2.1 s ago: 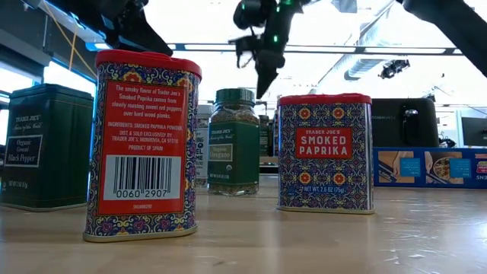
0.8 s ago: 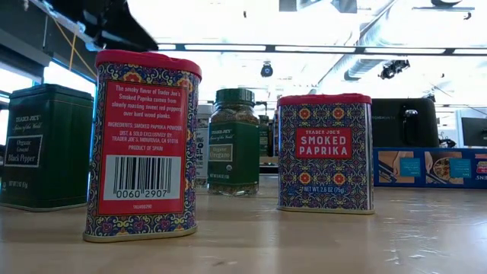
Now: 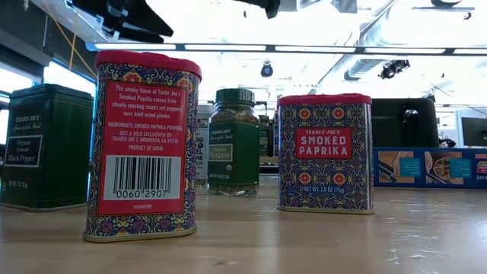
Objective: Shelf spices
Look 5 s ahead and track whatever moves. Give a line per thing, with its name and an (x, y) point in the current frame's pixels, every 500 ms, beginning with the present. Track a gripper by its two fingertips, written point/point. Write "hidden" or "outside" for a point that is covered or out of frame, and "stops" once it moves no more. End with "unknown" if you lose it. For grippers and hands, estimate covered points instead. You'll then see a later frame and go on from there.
green-lidded oregano jar: (234, 142) (234, 142) (234, 142) (234, 142) (232, 142) (236, 144) (244, 99) (253, 103) (254, 132) stops
robot's right gripper: outside (227, 19)/(243, 43) (226, 53)/(248, 73) (223, 62)/(242, 85) (210, 82)/(230, 100) (219, 101)/(238, 114) (223, 62)/(232, 74) (243, 80)/(246, 83) (241, 111)/(243, 112) (242, 112)/(244, 112) (247, 115)/(248, 112)

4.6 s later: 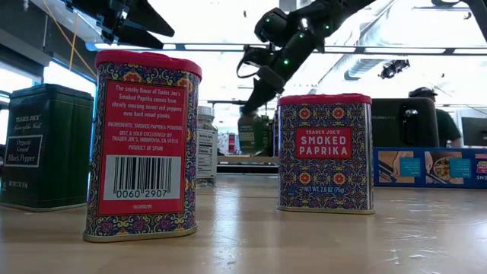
robot's left gripper: (165, 45)/(175, 33) (165, 46)/(174, 34) (166, 45)/(175, 33) (165, 45)/(176, 34) (186, 36)/(193, 21) (191, 57)/(196, 48) (201, 66)/(207, 60) (202, 72)/(208, 67) (202, 71)/(208, 66) (201, 72)/(208, 67) (201, 70)/(208, 63)
robot's right gripper: (243, 112)/(244, 112) (247, 116)/(248, 112) (250, 106)/(252, 100) (248, 96)/(253, 96) (243, 91)/(245, 92) (239, 87)/(240, 88) (236, 84)/(238, 85) (251, 99)/(253, 100) (251, 108)/(253, 109) (255, 110)/(256, 110) (258, 92)/(258, 92)

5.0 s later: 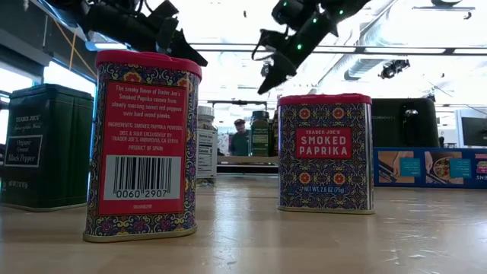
robot's left gripper: (201, 70)/(208, 64) (204, 56)/(208, 42) (185, 8)/outside (177, 12)/outside (179, 12)/outside (178, 13)/outside (177, 17)/outside (176, 22)/outside (174, 26)/outside stops
robot's right gripper: (258, 95)/(258, 94) (223, 38)/(223, 41) (230, 8)/(230, 10) (247, 26)/(248, 27) (244, 42)/(246, 44) (240, 57)/(243, 60) (194, 77)/(210, 86) (178, 107)/(198, 111) (191, 127)/(208, 128) (192, 127)/(198, 129) (192, 124)/(199, 128)

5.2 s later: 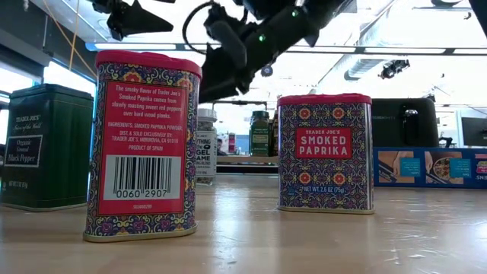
robot's left gripper: (174, 27)/outside (172, 30)/(176, 4) (175, 33)/(182, 8) (193, 73)/(196, 50) (205, 112)/(203, 107) (213, 118)/(213, 111) (194, 100)/(191, 93) (196, 115)/(196, 107) (210, 121)/(217, 110) (214, 116)/(218, 107) (215, 114)/(219, 106)
robot's right gripper: (185, 95)/(194, 102) (253, 50)/(256, 55) (309, 26)/(313, 28) (320, 53)/(326, 49) (315, 53)/(322, 49) stops

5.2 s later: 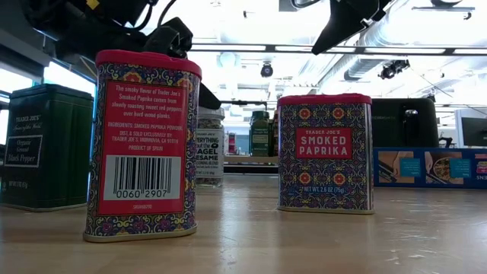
white bagel seasoning jar: (206, 147) (210, 140) (212, 138) (218, 114) (225, 103) (236, 127) (240, 136) stops
robot's left gripper: (215, 113)/(219, 105) (220, 107)/(224, 97) (220, 107)/(223, 98) (226, 87)/(231, 79) (230, 82)/(235, 79) (242, 110)/(247, 108) (241, 119)/(246, 118) (242, 118)/(248, 118) (237, 106)/(243, 108) (218, 66)/(223, 66) (190, 5)/outside

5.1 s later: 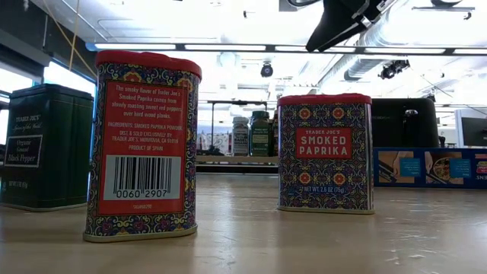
robot's left gripper: (185, 1)/outside (173, 19)/(172, 8) outside outside (161, 19)/outside (161, 40)/(152, 23) (164, 45)/(160, 32) stops
robot's right gripper: (308, 50)/(318, 49) (308, 50)/(318, 49) (305, 49)/(315, 50) (297, 48)/(306, 53) (210, 11)/(218, 27) (124, 43)/(147, 63) (122, 74)/(147, 92) (157, 78)/(172, 89) (147, 86)/(162, 96) (147, 102)/(163, 111) (154, 97)/(166, 103)

